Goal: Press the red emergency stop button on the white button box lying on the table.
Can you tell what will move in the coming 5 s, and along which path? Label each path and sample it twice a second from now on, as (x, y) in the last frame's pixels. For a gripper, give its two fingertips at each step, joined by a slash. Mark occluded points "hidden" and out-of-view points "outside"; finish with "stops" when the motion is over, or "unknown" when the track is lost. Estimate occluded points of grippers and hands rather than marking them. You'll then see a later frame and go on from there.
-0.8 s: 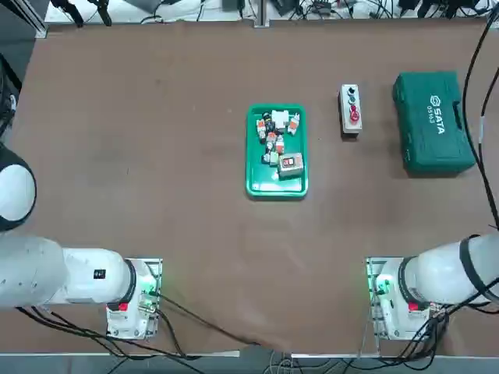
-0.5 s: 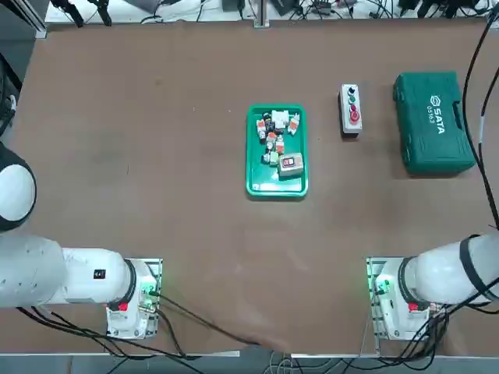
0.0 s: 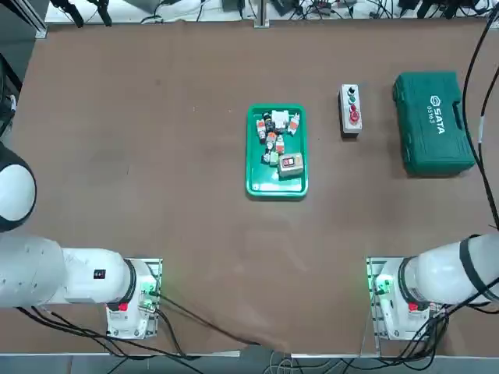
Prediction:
right gripper: (420, 17)/(448, 18) (417, 21)/(442, 22) (415, 24)/(437, 26) (415, 30)/(429, 32) (407, 42)/(415, 42) (375, 66)/(381, 66) (356, 93)/(361, 94) (352, 111)/(357, 112) (352, 117)/(356, 118) stops

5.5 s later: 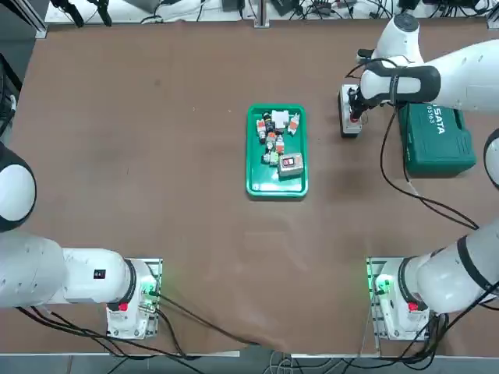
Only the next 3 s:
right gripper: (351, 118)/(356, 119) (361, 101)/(368, 102) (382, 67)/(396, 69) (402, 45)/(422, 47) (416, 37)/(441, 39) (430, 29)/(459, 31) (437, 26)/(468, 27)

